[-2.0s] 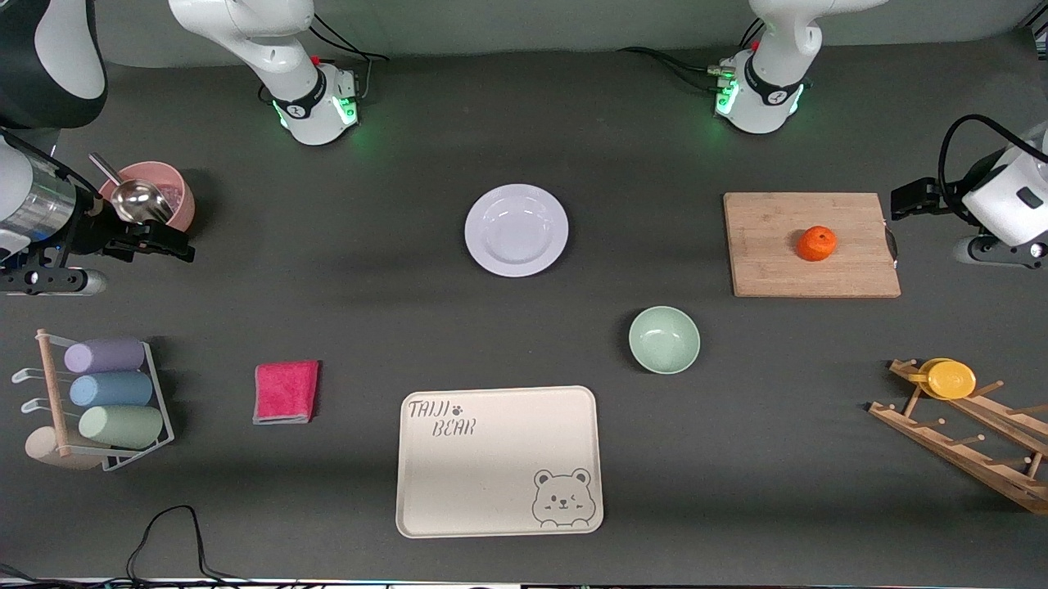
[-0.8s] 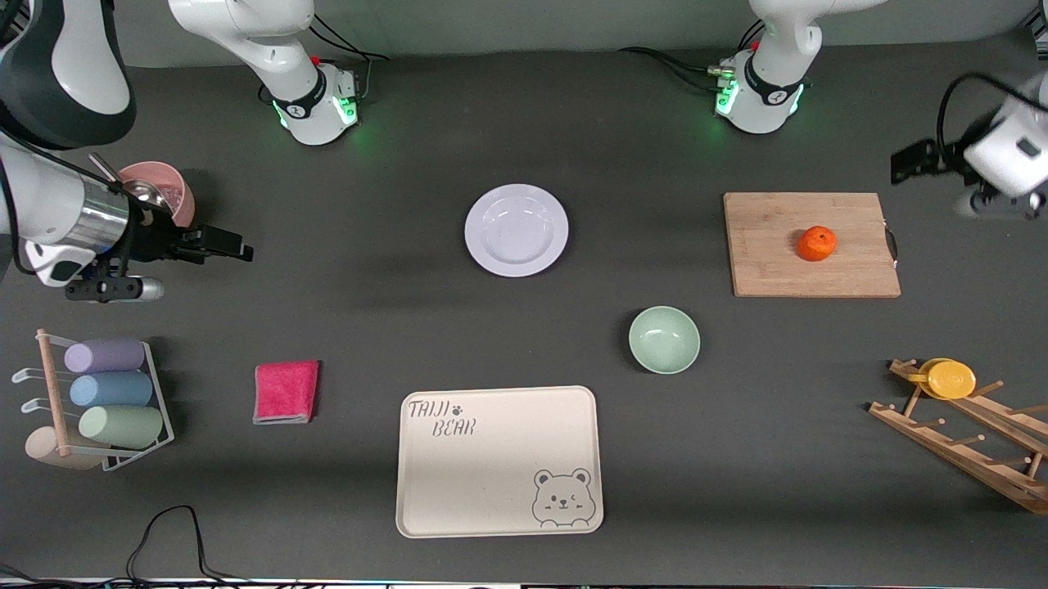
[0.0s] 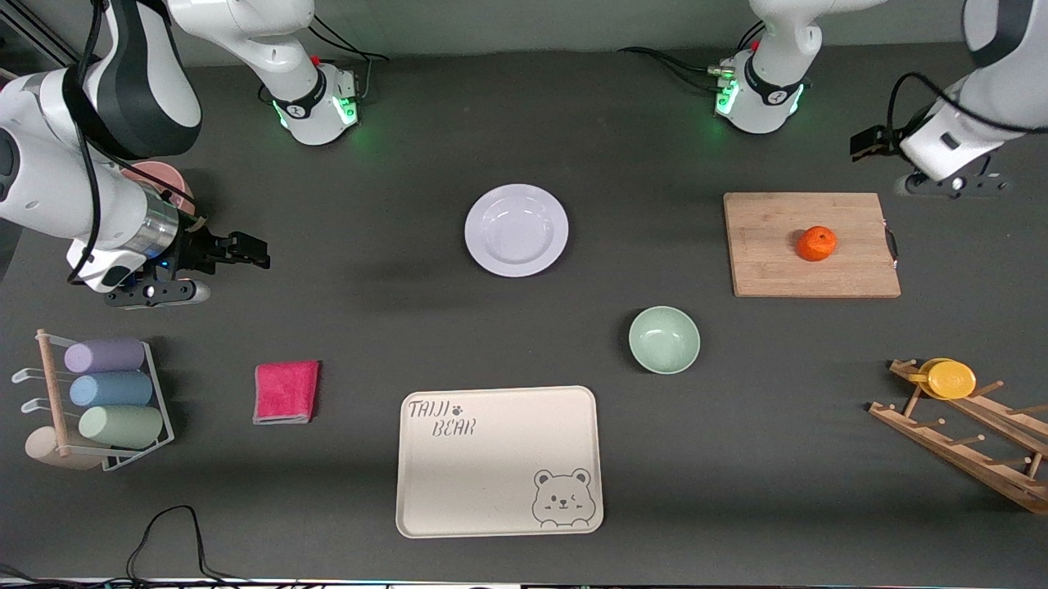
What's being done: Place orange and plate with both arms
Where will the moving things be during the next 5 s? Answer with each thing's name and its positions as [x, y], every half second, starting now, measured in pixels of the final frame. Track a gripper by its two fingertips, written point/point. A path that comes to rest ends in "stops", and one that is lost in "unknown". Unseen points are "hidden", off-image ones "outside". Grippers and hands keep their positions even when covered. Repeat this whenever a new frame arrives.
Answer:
orange: [817, 244] [817, 244] [817, 244] [817, 244] [817, 244] [817, 244] [817, 244] [831, 245] [846, 247] [862, 248] [720, 259]
robot's left gripper: [859, 154]/[918, 155] [819, 206]/[869, 209] [800, 236]/[845, 239] [794, 243]/[838, 247] [794, 245]/[837, 249] [794, 244]/[837, 248] [798, 245]/[830, 248] [827, 238]/[862, 241] [891, 219]/[942, 222] [865, 239]/[919, 242] [688, 270]/[734, 264]
robot's right gripper: [216, 269]/[266, 264] [224, 266]/[273, 261] [245, 265]/[289, 260] [248, 269]/[292, 265] [261, 274]/[303, 271] [262, 277]/[303, 274] [270, 276]/[310, 273] [279, 274]/[316, 273] [274, 276]/[305, 273] stops

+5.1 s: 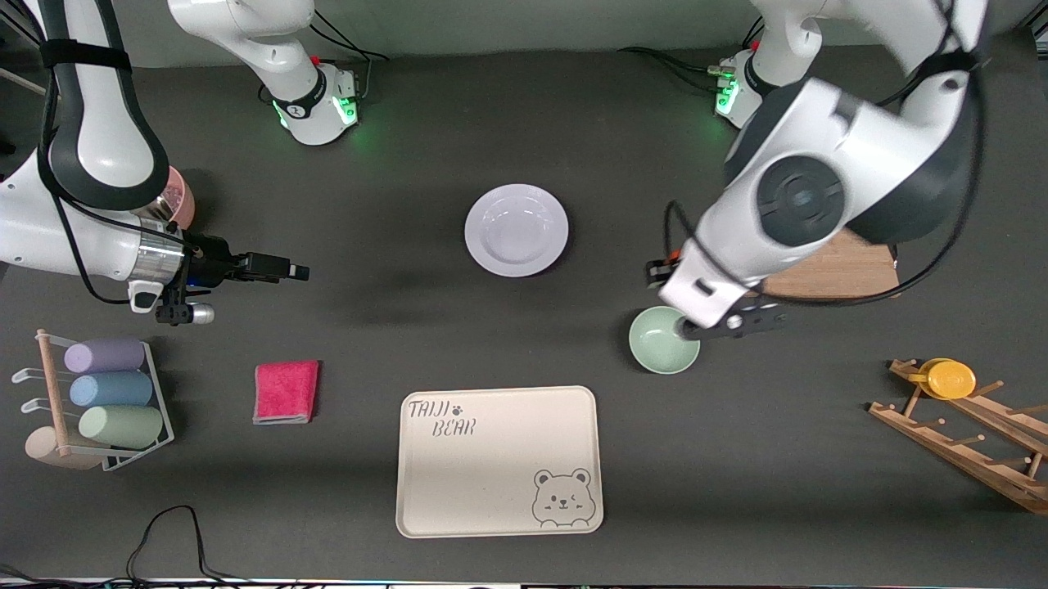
orange: [681, 262] hidden [518, 252] [507, 229] stops
robot's left gripper: [660, 282]/[704, 276] [541, 298]/[578, 290] [495, 259]/[529, 250] [488, 234]/[518, 228] [496, 233]/[527, 227] [516, 251]/[559, 241] [661, 275]/[718, 267] [795, 269]/[860, 262] [911, 243]/[980, 235] [931, 233]/[1003, 227] [885, 242]/[953, 242]
robot's right gripper: [281, 277]/[308, 275] [290, 281]/[316, 279] [301, 283]/[325, 283] [309, 284]/[333, 284] [319, 281]/[342, 281] [322, 281]/[344, 282] [374, 282]/[391, 279] [415, 270]/[433, 260] [442, 262]/[461, 249] [457, 253]/[475, 237] [464, 250]/[481, 237]

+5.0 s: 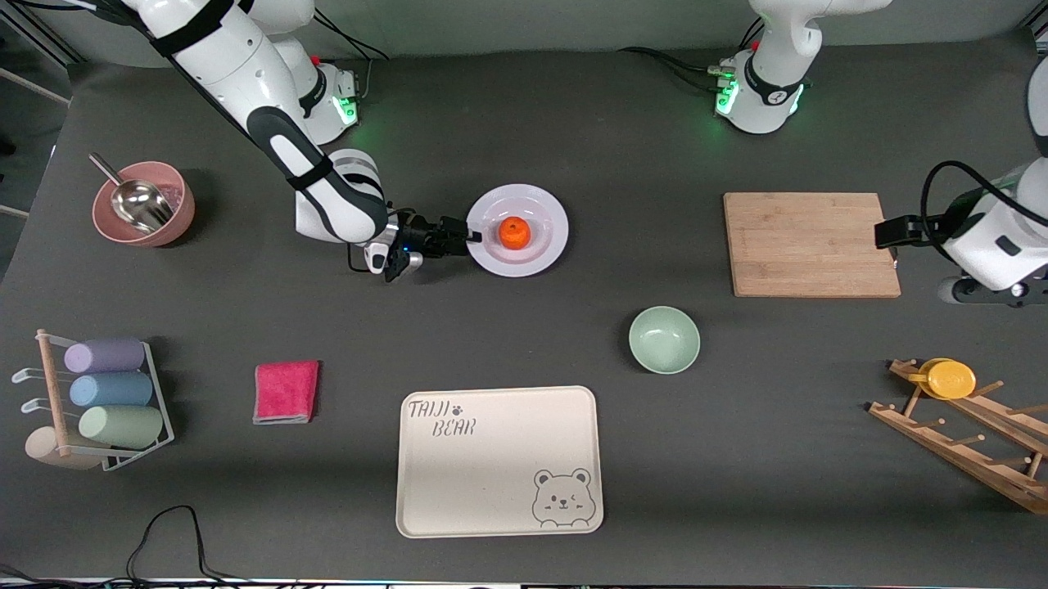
orange: [514, 232] [517, 232] [522, 243] [539, 272] [542, 325] [526, 398] [510, 456] stops
pale lavender plate: [518, 229] [521, 229] [522, 237] [531, 264] [527, 314] [511, 385] [495, 443] stops
robot's right gripper: [466, 249]/[482, 237] [480, 242]/[488, 236] [486, 246]/[487, 245] [490, 270]/[492, 269] [497, 294]/[498, 293] [464, 379]/[465, 378] [448, 444]/[449, 444] [447, 445]/[449, 445] [428, 449]/[444, 442] [378, 462]/[413, 449] [282, 423]/[323, 410]

